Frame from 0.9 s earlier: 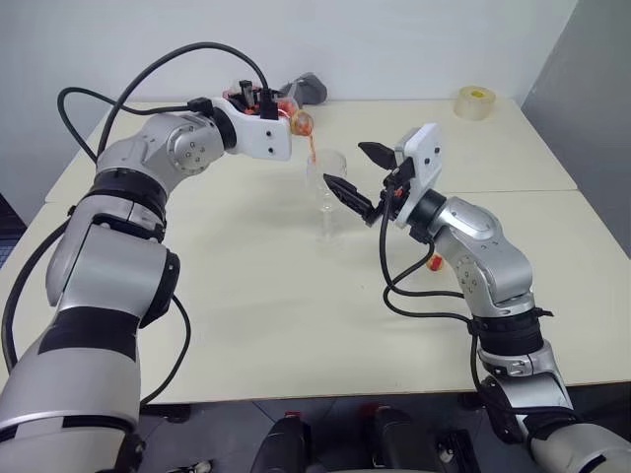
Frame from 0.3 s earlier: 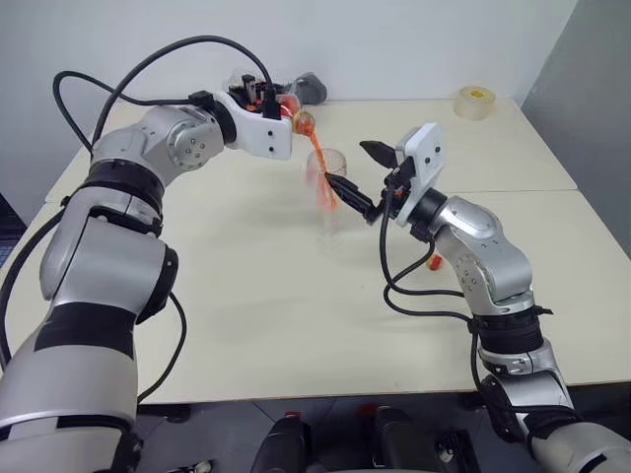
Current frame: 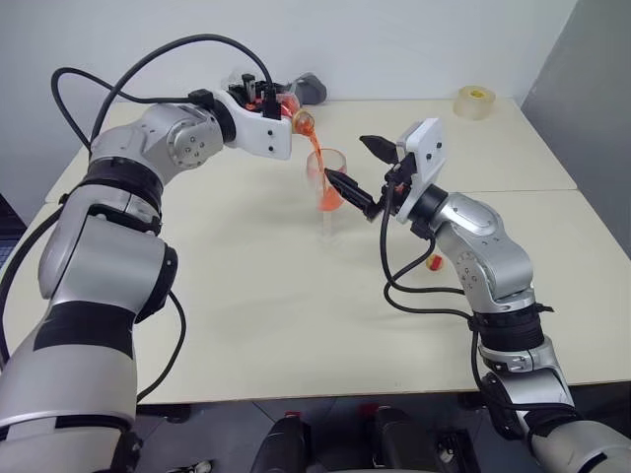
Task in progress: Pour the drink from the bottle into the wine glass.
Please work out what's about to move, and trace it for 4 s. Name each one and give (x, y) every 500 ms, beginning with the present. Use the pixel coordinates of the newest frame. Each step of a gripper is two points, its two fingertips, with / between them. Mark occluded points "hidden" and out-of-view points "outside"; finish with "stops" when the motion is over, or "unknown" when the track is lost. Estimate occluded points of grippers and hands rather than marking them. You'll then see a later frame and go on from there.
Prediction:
clear plastic bottle of red drink: (263, 101) (260, 99) (258, 95) (261, 93) (250, 99) (215, 141) (213, 173) (214, 194) (217, 197)
left gripper: (265, 115)/(277, 85) (263, 113)/(276, 83) (262, 109)/(278, 81) (267, 104)/(274, 73) (263, 108)/(245, 79) (233, 134)/(198, 129) (230, 162)/(194, 166) (232, 180)/(195, 187) (237, 184)/(192, 188)
right gripper: (323, 169)/(359, 138) (324, 169)/(360, 138) (325, 169)/(361, 138) (325, 169)/(361, 138) (326, 180)/(360, 147) (327, 228)/(355, 187) (330, 240)/(358, 203) (334, 242)/(362, 210) (335, 237)/(365, 204)

